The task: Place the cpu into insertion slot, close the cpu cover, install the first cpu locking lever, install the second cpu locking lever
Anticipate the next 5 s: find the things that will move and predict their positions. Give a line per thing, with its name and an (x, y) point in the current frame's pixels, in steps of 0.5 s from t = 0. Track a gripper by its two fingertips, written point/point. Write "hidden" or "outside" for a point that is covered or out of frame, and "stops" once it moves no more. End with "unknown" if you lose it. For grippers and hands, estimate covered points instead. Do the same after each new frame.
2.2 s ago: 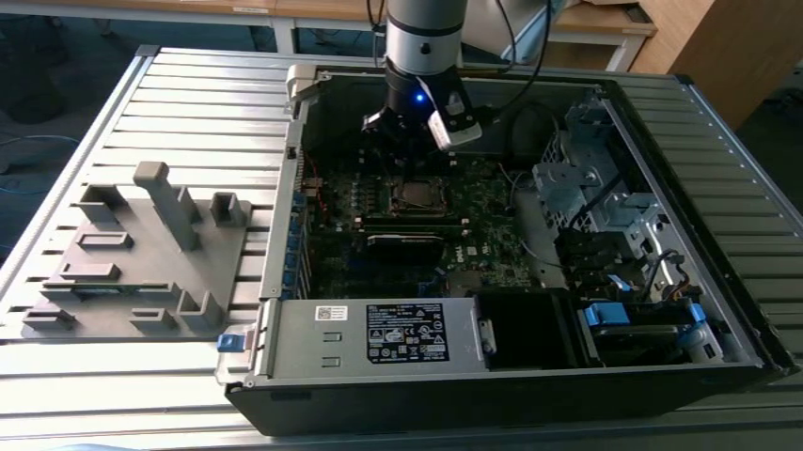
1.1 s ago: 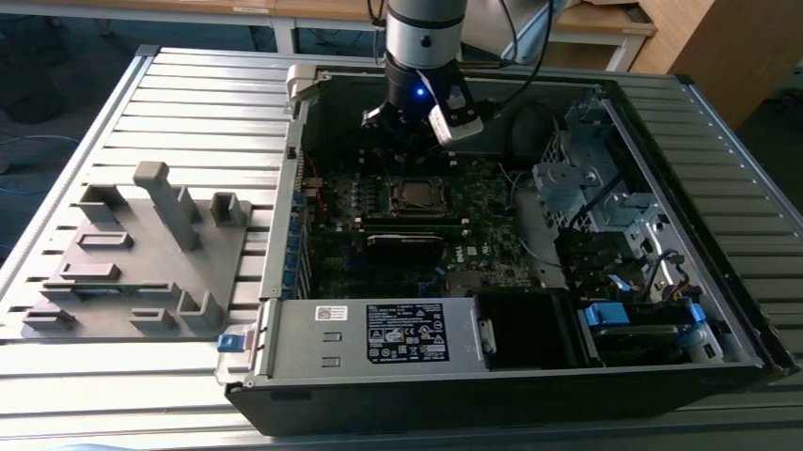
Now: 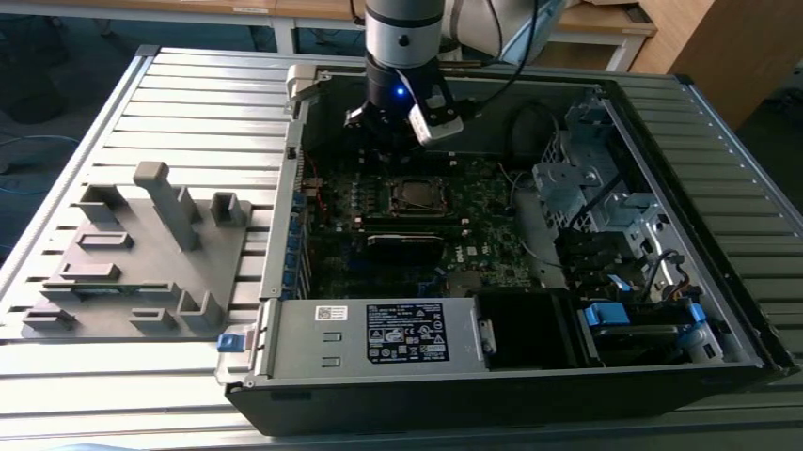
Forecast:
gripper: (399, 176)/(398, 176) (397, 175)/(396, 175) (397, 171)/(396, 171) (394, 171)/(394, 171) (388, 171)/(387, 171) (385, 171)/(385, 171) (385, 168)/(385, 168) (382, 168)/(382, 168) (376, 168)/(375, 168) (371, 169)/(371, 169) (369, 167)/(369, 167)

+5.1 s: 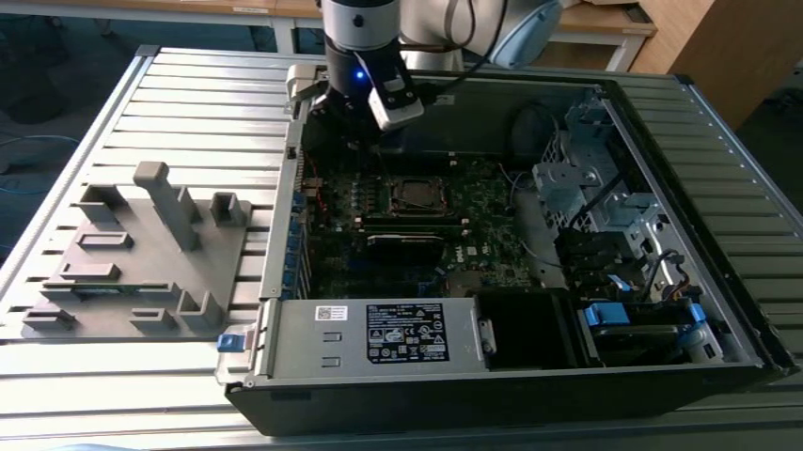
metal cpu locking lever: (376, 160) (377, 160) (378, 160) (379, 159) (380, 159) (380, 158) (381, 158) (385, 157) (393, 156) (404, 160) (412, 165)
gripper: (369, 166)/(369, 166) (369, 163)/(369, 163) (369, 160)/(368, 160) (369, 155)/(368, 155) (369, 156)/(368, 156) (369, 156)/(368, 156) (369, 154)/(368, 154) (373, 154)/(372, 154) (382, 154)/(381, 154) (394, 154)/(394, 154) (400, 154)/(400, 154)

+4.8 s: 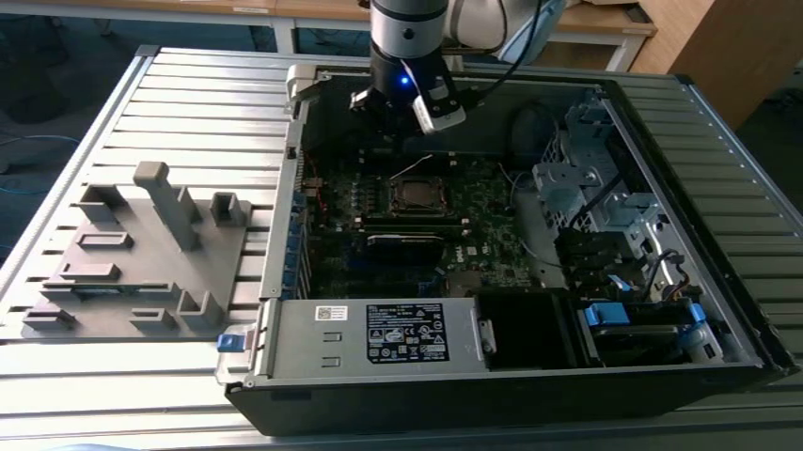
gripper: (400, 154)/(400, 154) (400, 154)/(400, 154) (401, 156)/(401, 156) (406, 156)/(406, 156) (412, 157)/(412, 157) (414, 158)/(414, 158) stops

